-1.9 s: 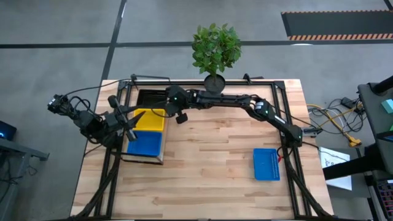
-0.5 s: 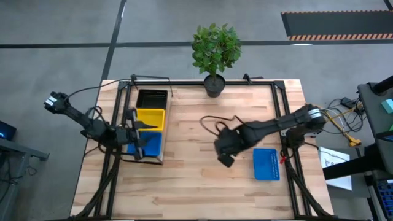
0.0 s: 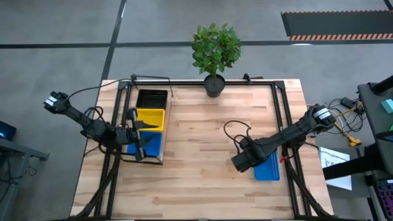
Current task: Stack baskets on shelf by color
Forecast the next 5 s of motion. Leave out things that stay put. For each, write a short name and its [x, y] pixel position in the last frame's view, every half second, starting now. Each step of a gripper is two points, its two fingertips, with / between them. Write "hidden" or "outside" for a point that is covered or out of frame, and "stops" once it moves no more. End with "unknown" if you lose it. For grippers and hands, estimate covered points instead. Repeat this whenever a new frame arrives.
blue plastic basket: [266, 165] [266, 165] [249, 154] [217, 148] [204, 146] stops
robot's left gripper: [154, 124]/[155, 130] [153, 124]/[154, 129] [157, 126]/[158, 132] [165, 133]/[166, 138] [171, 137]/[172, 142] [180, 139]/[181, 144] [191, 155]/[191, 160] [203, 155]/[202, 160] [205, 154]/[203, 161] [205, 156]/[204, 160] [204, 156]/[204, 156]
robot's right gripper: [251, 159]/[256, 156] [252, 161]/[257, 158] [240, 155]/[240, 155] [203, 154]/[203, 154] [193, 154]/[194, 153] [201, 151]/[202, 144] [215, 147]/[215, 139] [222, 142]/[223, 133] stops

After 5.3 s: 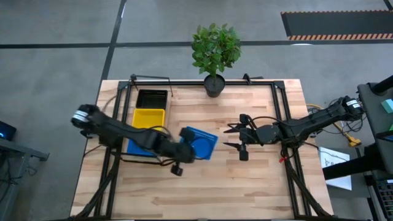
blue plastic basket: [199, 143] [158, 130] [146, 134] [146, 138] [146, 139] [146, 141] stops
robot's left gripper: [197, 154]/[197, 154] [159, 142]/[159, 142] [146, 143]/[146, 143] [146, 147]/[146, 147] stops

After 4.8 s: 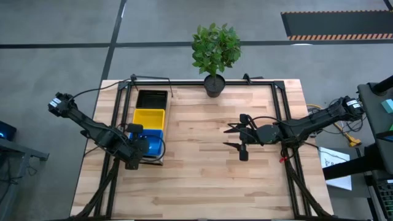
robot's left gripper: [146, 149]/[146, 149] [146, 149]/[145, 152] [147, 146]/[147, 148] [157, 144]/[157, 144] [152, 130]/[152, 130] [146, 129]/[146, 129] [150, 129]/[150, 129] [153, 132]/[153, 132] stops
robot's right gripper: [223, 143]/[223, 133] [223, 143]/[223, 133] [223, 143]/[223, 133] [222, 142]/[222, 133] [234, 125]/[235, 121] [244, 122]/[245, 120] [251, 122]/[252, 120] [249, 121]/[250, 119] stops

